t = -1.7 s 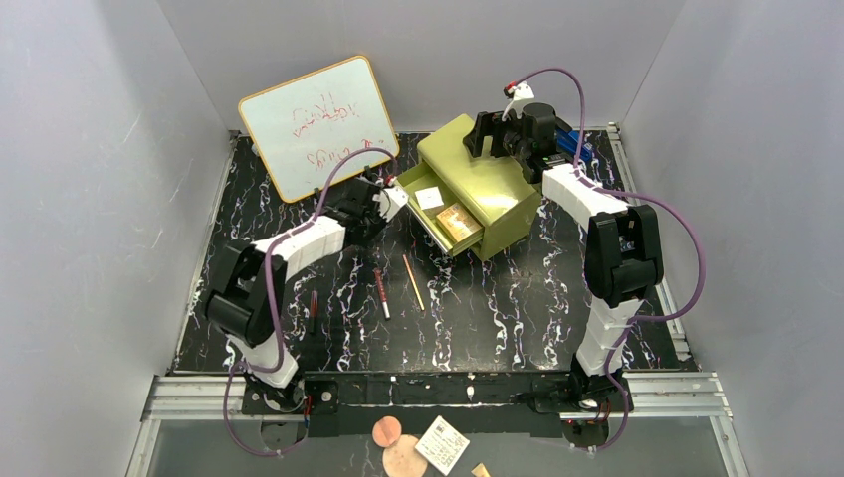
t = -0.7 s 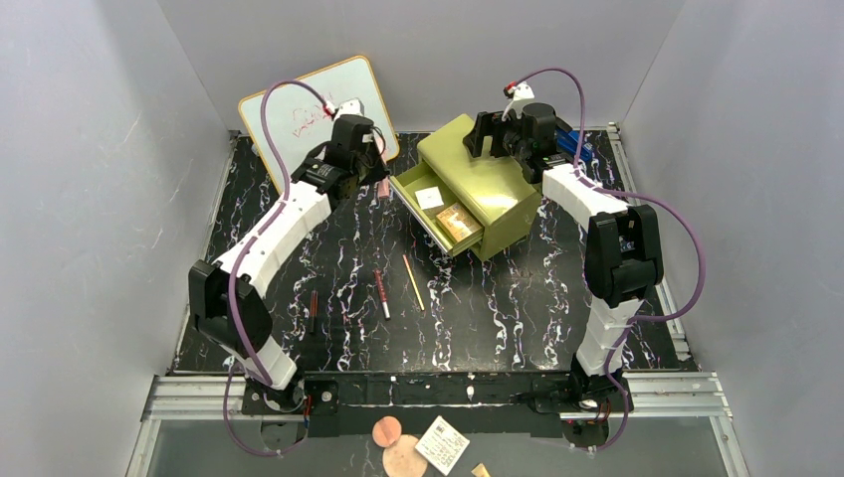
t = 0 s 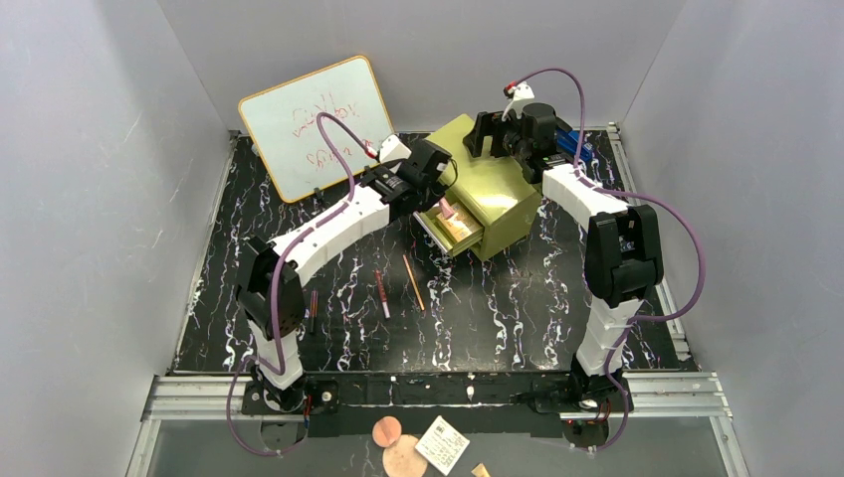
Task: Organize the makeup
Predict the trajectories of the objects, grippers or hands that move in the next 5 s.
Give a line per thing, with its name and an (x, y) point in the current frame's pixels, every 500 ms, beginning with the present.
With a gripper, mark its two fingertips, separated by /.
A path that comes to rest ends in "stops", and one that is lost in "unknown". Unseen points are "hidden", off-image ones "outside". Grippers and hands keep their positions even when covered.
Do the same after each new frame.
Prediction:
green drawer: (442, 207) (442, 207) (442, 207) (442, 207) (442, 207) (442, 207) (442, 207) (453, 202) (466, 196) stops
left gripper: (434, 202)/(444, 196) (443, 206)/(454, 201) (443, 211)/(459, 201) (440, 202)/(461, 189) (431, 196)/(450, 185) (403, 215)/(418, 206) (395, 229)/(408, 219) (417, 216)/(429, 208) (438, 212)/(451, 204) (448, 222)/(457, 214) (443, 231)/(449, 219)

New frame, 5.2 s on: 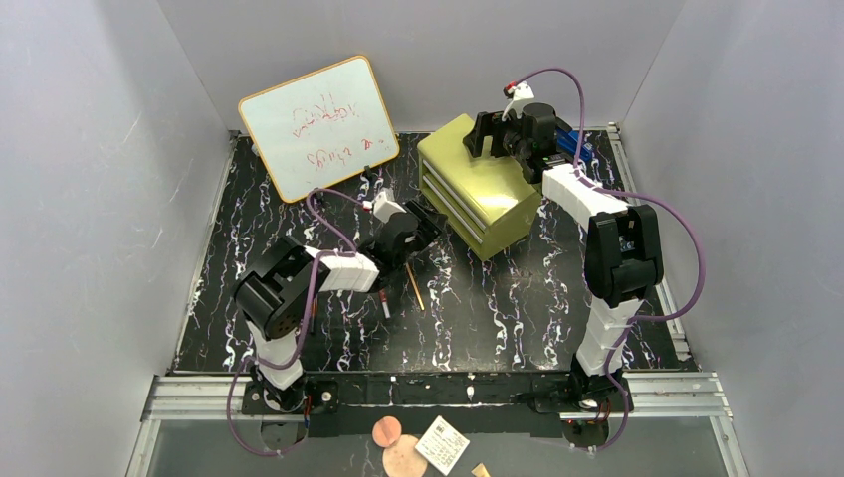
left gripper: (437, 233)/(442, 219) (441, 226)/(451, 210) (448, 216)/(457, 204) (447, 215)/(456, 204) (445, 215)/(454, 204) (406, 212)/(421, 193) (429, 211)/(439, 197) (435, 208)/(445, 196) (439, 207)/(449, 196) (442, 206)/(450, 196) (437, 208)/(444, 200)

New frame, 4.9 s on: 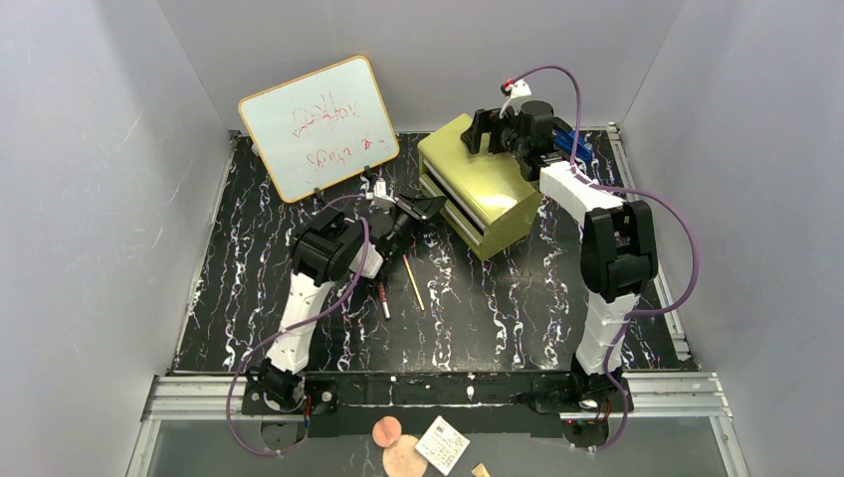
green drawer: (462, 208) (450, 215) (439, 221) stops
red makeup pencil with black cap: hidden (313, 311) (313, 311) (313, 311) (313, 311) (313, 311) (314, 311) (320, 310) (332, 280) (360, 237) (407, 217)
left gripper: (439, 207)/(446, 199) (422, 215)/(429, 207) (405, 228)/(412, 220) (373, 233)/(384, 216) (336, 229)/(351, 221) (312, 279)/(328, 276) (310, 294)/(321, 294) (314, 293)/(322, 292) (323, 263)/(331, 260) (348, 221)/(355, 217) (395, 200)/(402, 197)

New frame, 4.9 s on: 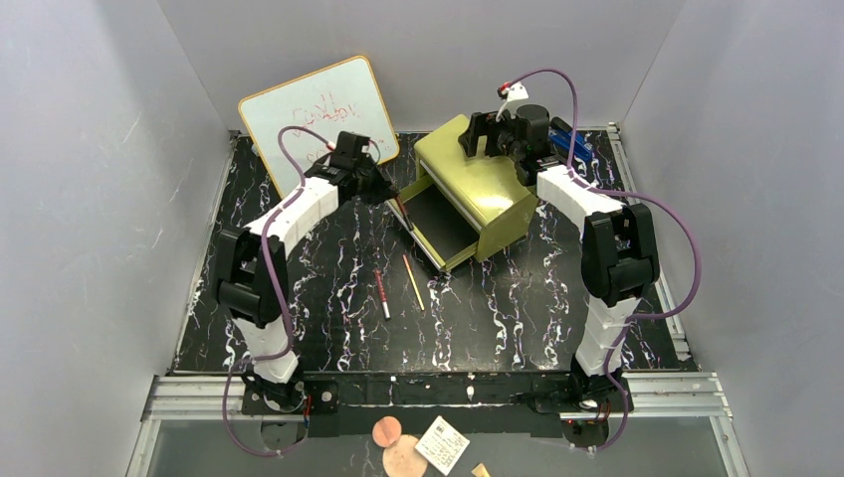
red makeup pencil with black cap: (405, 217) (424, 216) (441, 225) (444, 238) (434, 241) hidden hidden hidden hidden hidden hidden
left gripper: (393, 200)/(400, 196) (413, 202)/(418, 198) (430, 211)/(435, 207) (432, 225)/(439, 221) (422, 224)/(436, 216) (394, 225)/(409, 216) (357, 282)/(373, 273) (363, 302)/(380, 292) (373, 296)/(390, 290) (376, 297)/(387, 294) (380, 287)/(388, 285)

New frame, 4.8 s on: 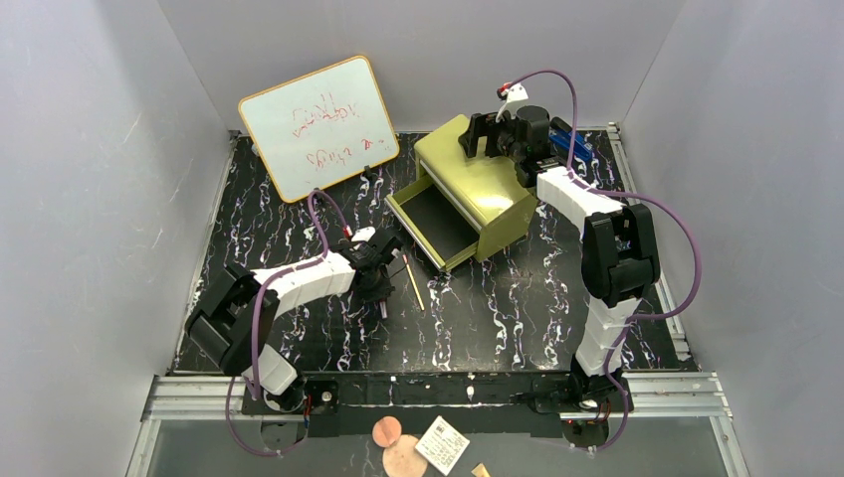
red makeup pencil with white cap: (381, 294) (391, 261) (410, 222) (435, 203) (441, 222) (443, 229) (441, 232) (434, 233) stops
left gripper: (377, 298)/(385, 296) (387, 264)/(395, 262) (407, 226)/(414, 223) (429, 201)/(436, 197) (435, 217)/(441, 213) (431, 217)/(441, 211) (425, 211)/(440, 203) (403, 242)/(419, 234) (390, 275)/(407, 269) (405, 287)/(420, 282) (411, 285)/(421, 282)

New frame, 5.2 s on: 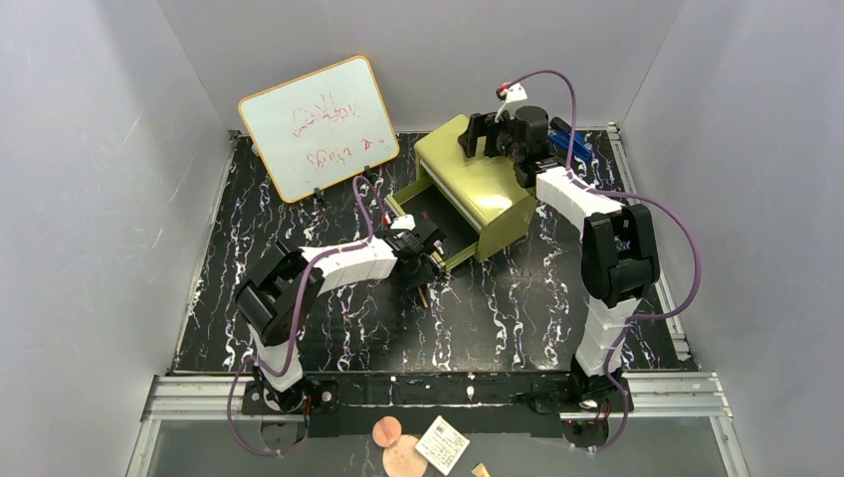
thin tan makeup pencil: (415, 281) (419, 278) (382, 292) (388, 244) (423, 207) (437, 207) (436, 222) stops
left gripper: (413, 286)/(421, 283) (417, 282)/(423, 279) (379, 298)/(387, 295) (386, 250)/(394, 246) (421, 210)/(426, 206) (428, 200)/(435, 196) (430, 218)/(437, 215) (426, 223)/(439, 215) (417, 220)/(433, 211) (383, 255)/(398, 247) (387, 262)/(401, 254)

